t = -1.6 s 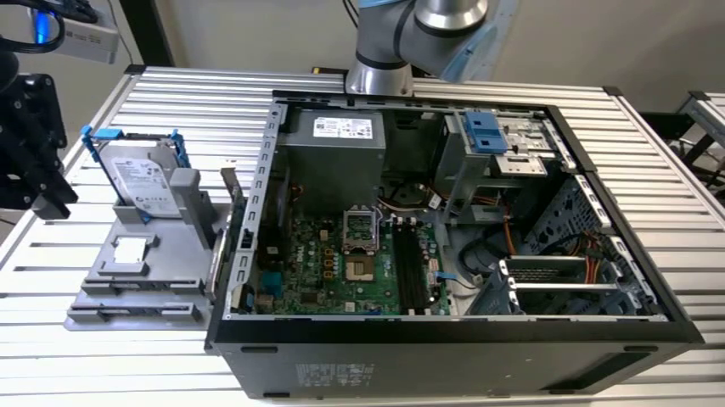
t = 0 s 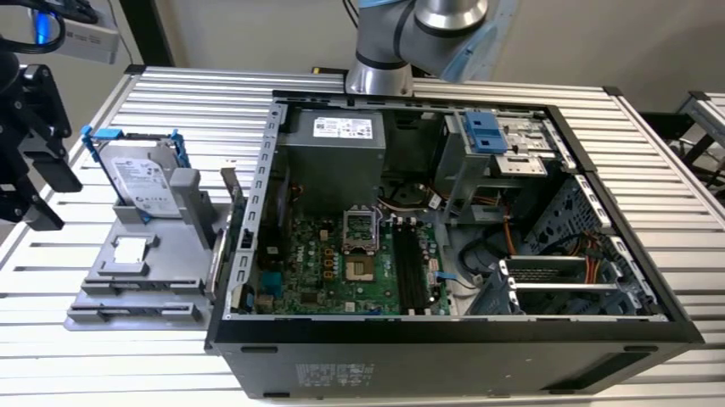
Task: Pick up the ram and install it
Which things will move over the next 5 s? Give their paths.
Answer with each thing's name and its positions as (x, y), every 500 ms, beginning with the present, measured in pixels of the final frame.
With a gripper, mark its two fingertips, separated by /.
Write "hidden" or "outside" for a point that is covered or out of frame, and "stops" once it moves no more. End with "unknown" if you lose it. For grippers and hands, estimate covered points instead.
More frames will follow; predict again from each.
gripper: (72, 161)/(31, 240) (74, 164)/(34, 242) (77, 168)/(38, 246) (78, 170)/(40, 248) (80, 173)/(43, 251) (83, 177)/(46, 254) (85, 180)/(49, 257) (87, 183)/(52, 260) (90, 188)/(56, 264) (92, 193)/(58, 269) (96, 199)/(63, 275)

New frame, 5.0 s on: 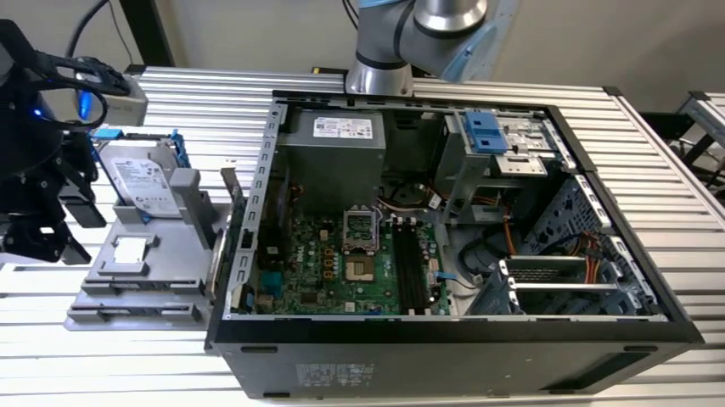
gripper: (96, 199)/(63, 275) (99, 204)/(68, 279) (102, 208)/(71, 282) (104, 212)/(74, 285) (106, 215)/(76, 289) (108, 219)/(79, 291) (110, 222)/(82, 294) (113, 226)/(86, 298) (115, 229)/(88, 301) (116, 232)/(90, 304) (116, 236)/(90, 307)

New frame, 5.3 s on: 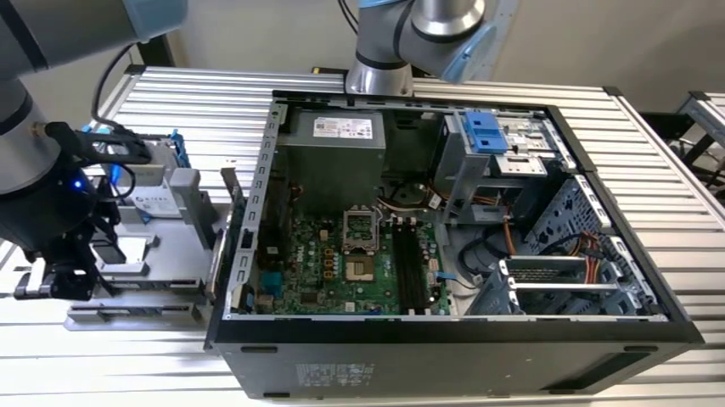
gripper: (117, 239)/(92, 309) (119, 244)/(95, 314) (121, 249)/(97, 319) (123, 253)/(100, 323) (125, 257)/(102, 326) (127, 260)/(105, 329) (129, 262)/(107, 331) (131, 265)/(109, 333) (132, 268)/(111, 335) stops

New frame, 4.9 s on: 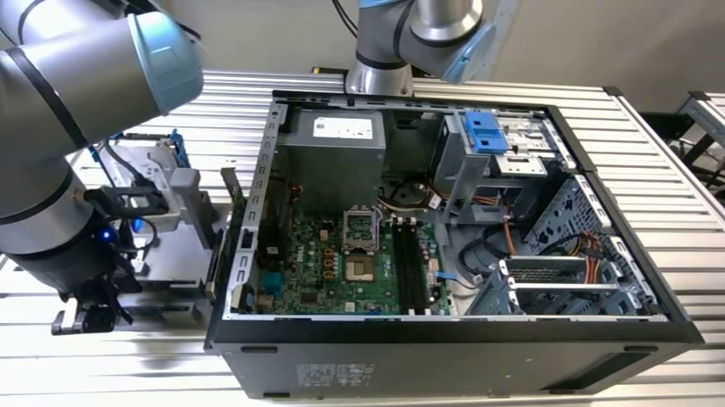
gripper: (133, 271)/(112, 338) (132, 272)/(111, 340) (132, 274)/(111, 341) (132, 274)/(110, 342) (132, 273)/(111, 341) (132, 273)/(111, 341) (126, 309)/(126, 309) stops

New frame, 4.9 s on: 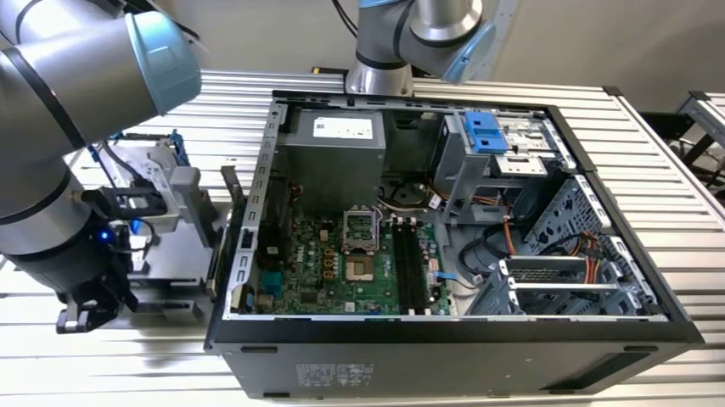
RAM stick: (133, 306) (124, 299) (116, 291) (112, 286) (111, 285) (109, 283) (107, 281) (105, 278) (100, 270) (92, 259) (82, 246)
gripper: (126, 308)/(126, 308) (119, 300)/(119, 300) (111, 291)/(111, 291) (107, 286)/(107, 286) (106, 286)/(106, 286) (106, 285)/(106, 285) (104, 282)/(104, 282) (99, 277)/(99, 277) (92, 269)/(92, 269) (82, 258)/(82, 258) (71, 245)/(71, 245)

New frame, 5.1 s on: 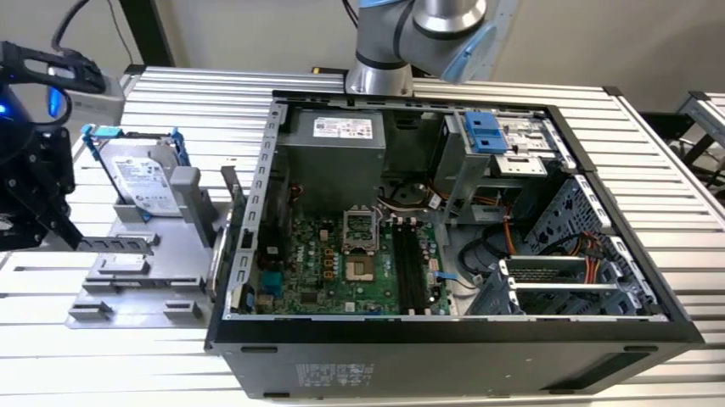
RAM stick: (80, 243) (70, 231) (60, 220) (50, 208) (57, 206) (70, 206) (93, 206) (116, 206) (139, 207) (162, 207) (169, 207)
gripper: (68, 242)/(68, 242) (55, 228)/(55, 228) (41, 211)/(41, 211) (33, 203)/(33, 203) (35, 202)/(35, 202) (56, 203)/(56, 203) (80, 203)/(80, 203) (105, 203)/(105, 203) (131, 204)/(131, 204) (155, 204)/(155, 204) (168, 204)/(168, 204)

